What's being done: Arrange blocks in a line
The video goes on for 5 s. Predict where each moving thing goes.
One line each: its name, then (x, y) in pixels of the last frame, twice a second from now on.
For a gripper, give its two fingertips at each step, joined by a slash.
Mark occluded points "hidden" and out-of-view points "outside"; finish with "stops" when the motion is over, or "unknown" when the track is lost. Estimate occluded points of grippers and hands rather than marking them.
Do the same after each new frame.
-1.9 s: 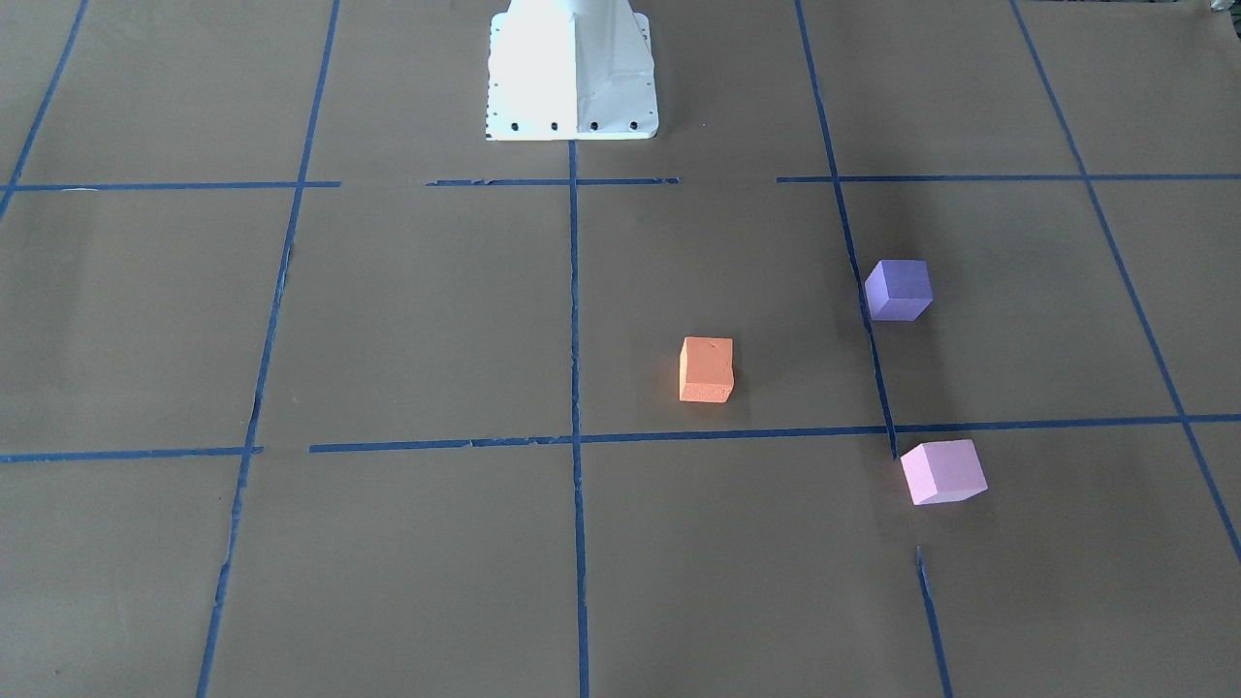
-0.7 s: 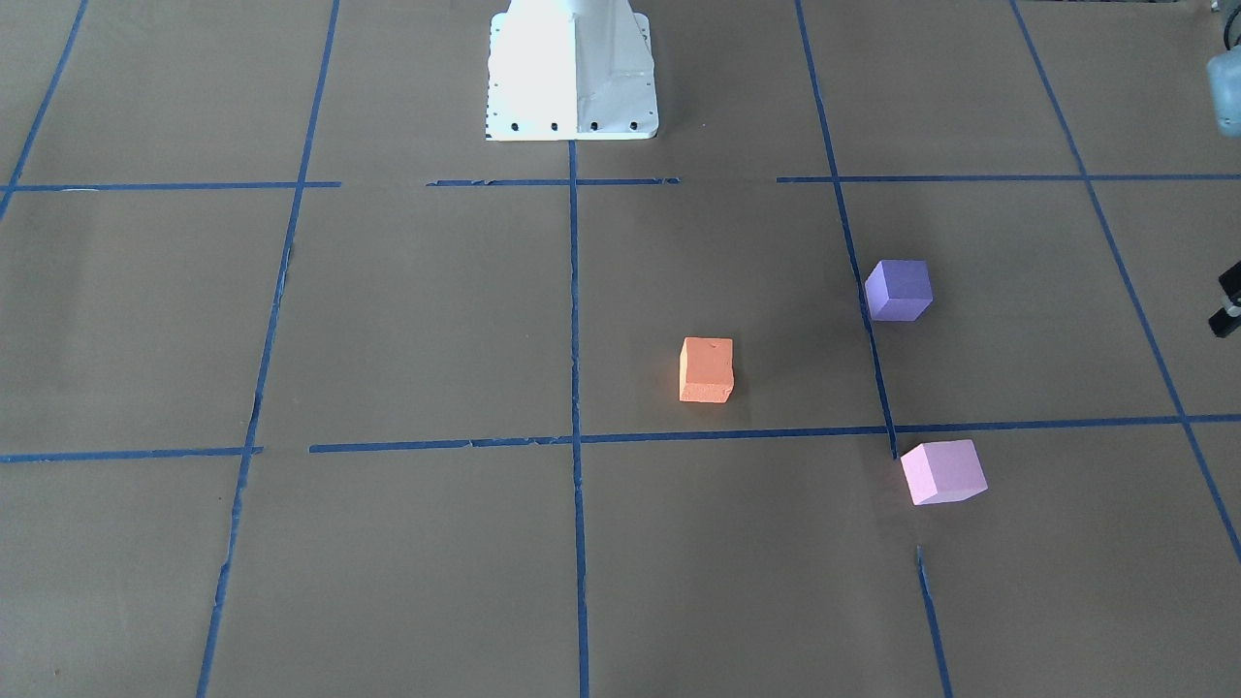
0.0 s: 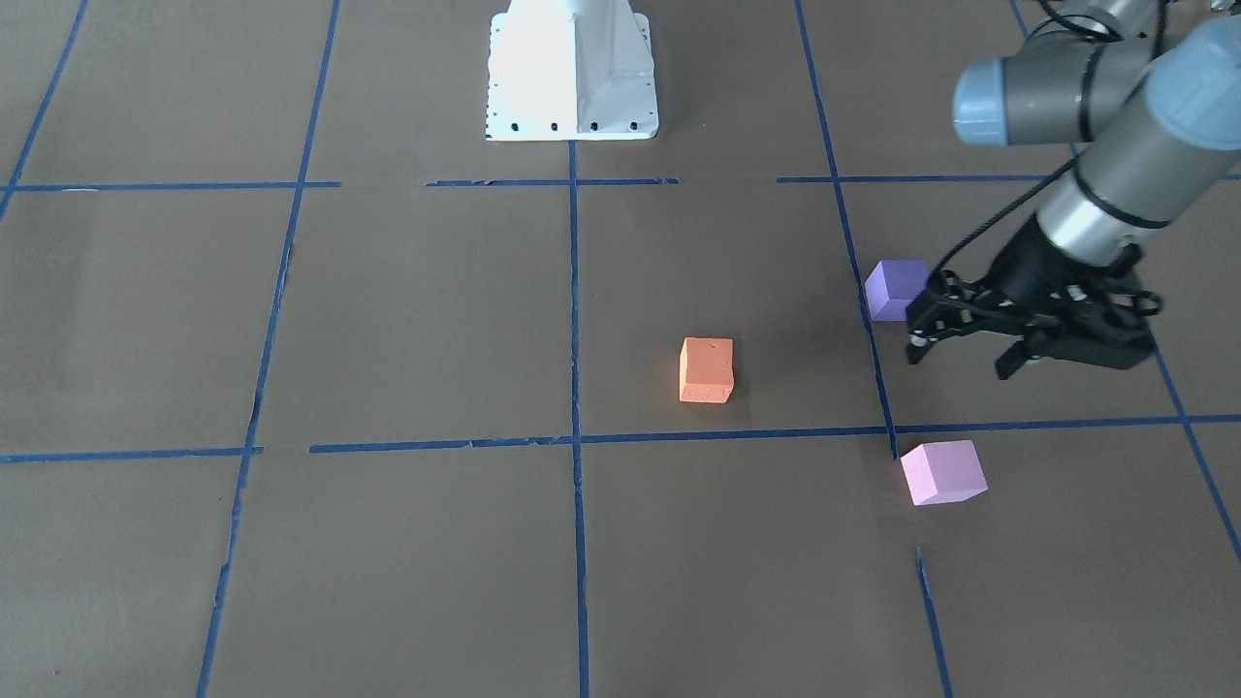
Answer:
orange block: (706, 368) (706, 368) (706, 368) (706, 368) (706, 368) (709, 368) (739, 361) (770, 355) (857, 354) (891, 358) (918, 361)
robot's left gripper: (925, 373)/(843, 358) (805, 360)/(731, 350) (749, 369)/(677, 363) (749, 377)/(678, 371) (739, 372)/(669, 365) (738, 381)/(670, 375) (721, 381)/(676, 376) (778, 357)/(732, 352) (901, 355)/(860, 353) (939, 349)/(901, 350) (938, 373)/(902, 374)

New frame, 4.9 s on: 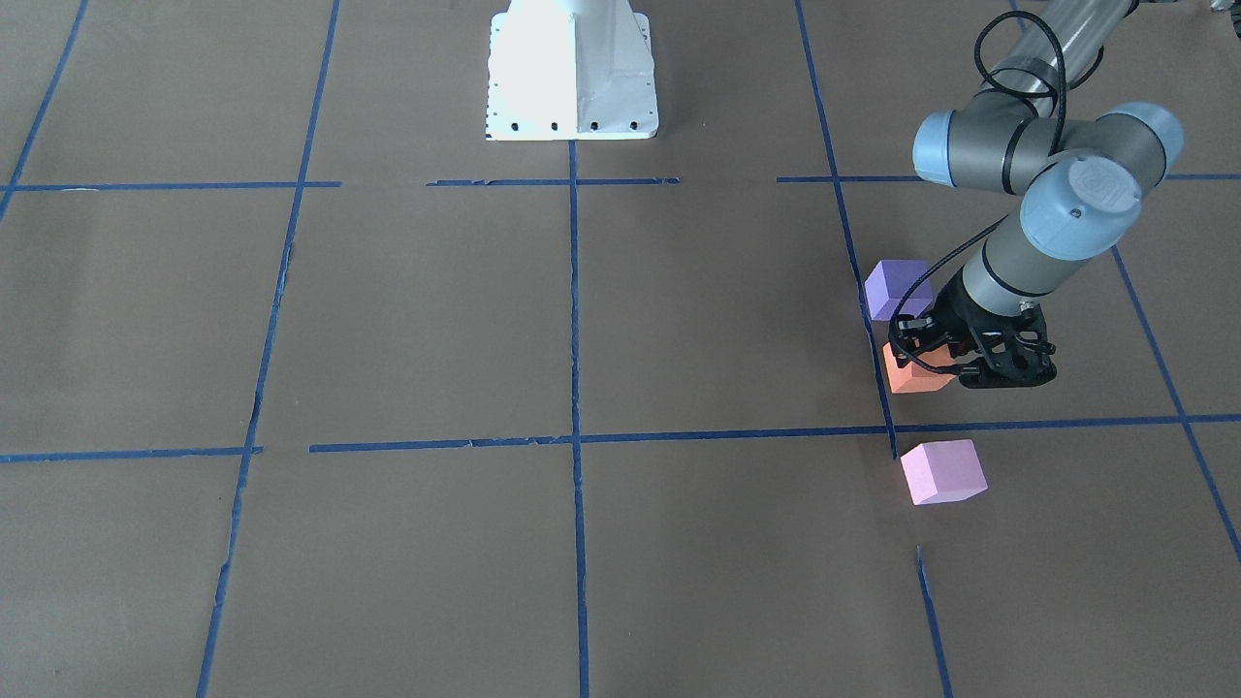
robot's left gripper: (938, 368)/(901, 369) (940, 378)/(904, 378) (944, 379)/(907, 379) (958, 377)/(902, 376) (972, 380)/(904, 378) (1056, 390)/(979, 387) outside/(1162, 371) outside outside outside outside

